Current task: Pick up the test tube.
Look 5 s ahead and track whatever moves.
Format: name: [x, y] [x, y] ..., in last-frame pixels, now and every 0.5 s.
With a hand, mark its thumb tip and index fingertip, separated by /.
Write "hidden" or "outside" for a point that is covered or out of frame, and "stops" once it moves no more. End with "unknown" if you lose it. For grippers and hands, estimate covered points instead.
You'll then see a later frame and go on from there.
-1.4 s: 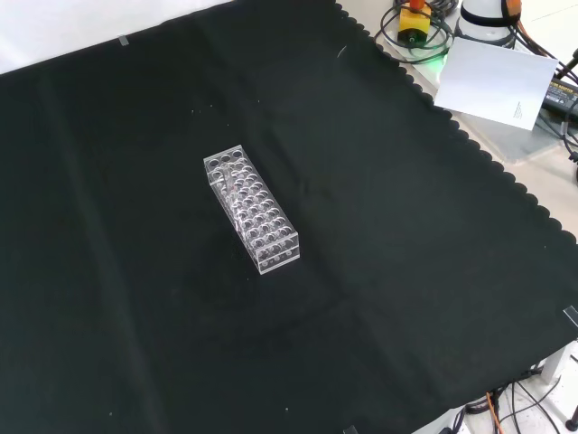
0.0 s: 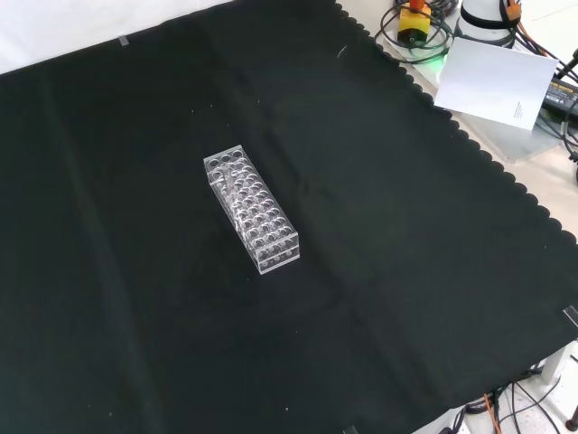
white five-fingered robot hand: outside [304, 25]/[231, 17] [287, 56]/[216, 56] [266, 91]/[199, 99] [247, 118]/[186, 130] [246, 140]/[194, 156] [247, 151]/[201, 166] [249, 159]/[206, 175] [250, 168]/[210, 183] [247, 170]/[218, 183] [242, 172]/[225, 177]

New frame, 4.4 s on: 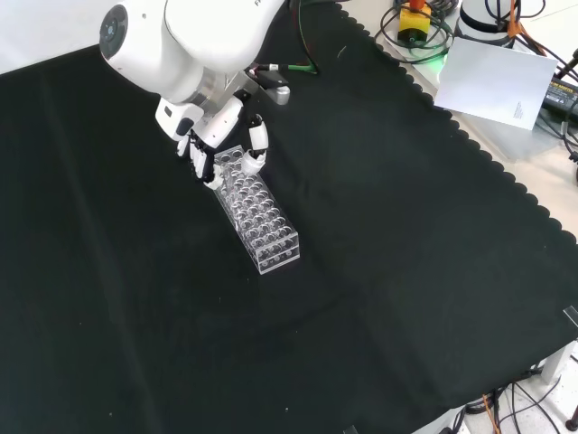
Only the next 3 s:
clear test tube: [232, 199] [237, 196] [235, 195] [232, 192] [229, 188] [225, 176] [214, 161]
white five-fingered robot hand: [248, 170]/[216, 184] [243, 172]/[226, 177] [239, 171]/[222, 175] [236, 168]/[219, 173] [233, 165]/[216, 170] [228, 154]/[210, 158] [221, 139]/[202, 141]

